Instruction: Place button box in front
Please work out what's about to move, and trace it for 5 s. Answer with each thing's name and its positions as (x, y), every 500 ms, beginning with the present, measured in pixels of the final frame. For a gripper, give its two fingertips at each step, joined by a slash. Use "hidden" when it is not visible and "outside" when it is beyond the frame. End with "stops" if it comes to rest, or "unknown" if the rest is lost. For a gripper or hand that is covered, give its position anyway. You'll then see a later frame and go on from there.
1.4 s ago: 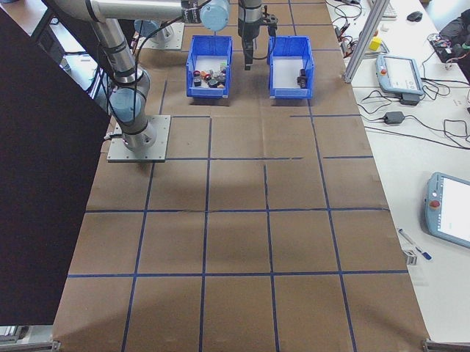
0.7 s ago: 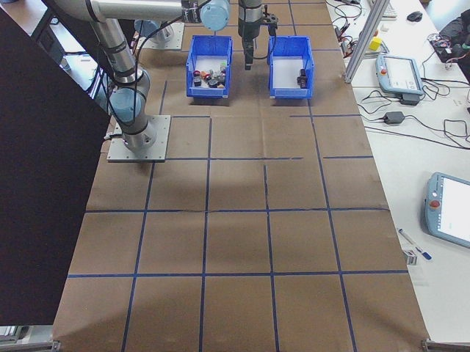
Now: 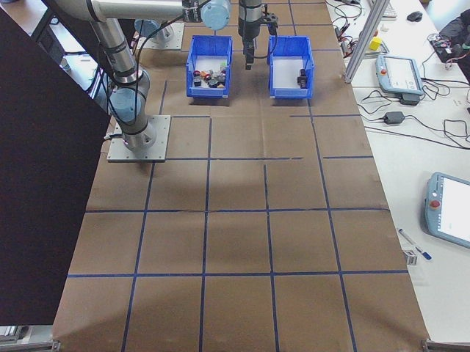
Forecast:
blue bin with dark parts: (291, 67) (291, 67) (291, 67) (291, 67) (291, 67) (291, 67) (291, 67) (291, 67) (294, 65) (299, 62) (304, 78)
right gripper: (249, 65)/(248, 70) (257, 63)/(265, 69) (265, 62)/(281, 67) (269, 58)/(290, 62) (270, 50)/(291, 52) (271, 42)/(292, 42) (268, 49)/(284, 49) (266, 57)/(277, 57) (270, 56)/(277, 56) (276, 51)/(281, 51) (280, 65)/(285, 65)
left gripper: outside outside outside outside outside (181, 45)/(200, 45) (183, 51)/(200, 50) (186, 56)/(200, 56) (187, 57)/(199, 57) (188, 57)/(197, 57) (191, 56)/(198, 56)

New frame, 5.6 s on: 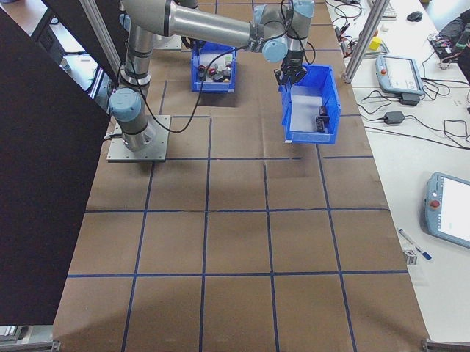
blue bin of colorful buttons: (214, 63) (240, 58) (266, 53) (281, 54) (285, 61) (288, 67) stops
blue bin with dark parts: (311, 104) (297, 110) (284, 116) (272, 120) (263, 120) (253, 120) (246, 110) (240, 99) (234, 89) (231, 84) (229, 80)
right gripper: (285, 89)/(289, 89) (271, 96)/(275, 96) (256, 102)/(261, 102) (244, 106)/(249, 106) (235, 107)/(239, 107) (226, 108)/(230, 108) (220, 98)/(224, 98) (215, 87)/(219, 87) (210, 76)/(214, 76) (208, 71)/(212, 71) (206, 66)/(211, 66)
left gripper: (195, 54)/(199, 54) (219, 49)/(223, 49) (242, 44)/(247, 44) (257, 45)/(261, 45) (261, 53)/(266, 53) (266, 61)/(270, 61) (260, 45)/(266, 47) (253, 29)/(261, 32) (247, 13)/(256, 17) outside outside

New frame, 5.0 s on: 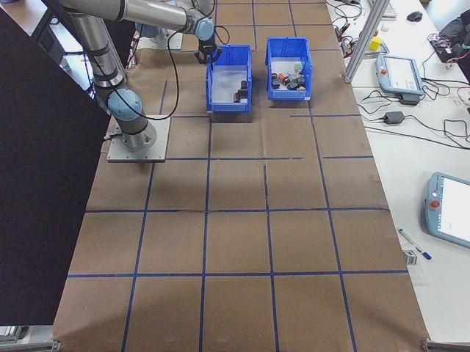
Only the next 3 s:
right gripper: (206, 66)/(211, 66) (202, 64)/(214, 63) (204, 63)/(221, 61) (220, 61)/(236, 63) (236, 59)/(251, 65) (244, 60)/(253, 67) (251, 63)/(251, 69)

